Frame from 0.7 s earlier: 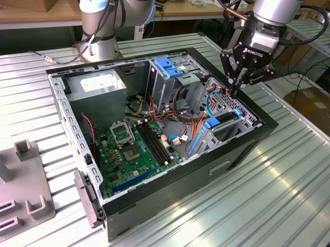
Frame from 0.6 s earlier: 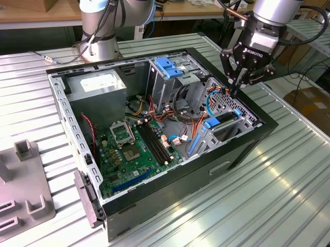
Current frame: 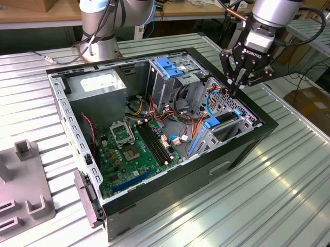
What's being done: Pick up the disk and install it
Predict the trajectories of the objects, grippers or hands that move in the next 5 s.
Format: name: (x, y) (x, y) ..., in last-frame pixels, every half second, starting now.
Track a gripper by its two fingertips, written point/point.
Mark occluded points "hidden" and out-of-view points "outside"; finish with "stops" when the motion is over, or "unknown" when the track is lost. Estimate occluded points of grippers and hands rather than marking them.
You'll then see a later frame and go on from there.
gripper: (231, 91)/(234, 92) (231, 91)/(233, 92) (231, 92)/(233, 93) (229, 93)/(231, 94) (228, 93)/(230, 94) (228, 94)/(230, 95) (228, 95)/(231, 97) stops

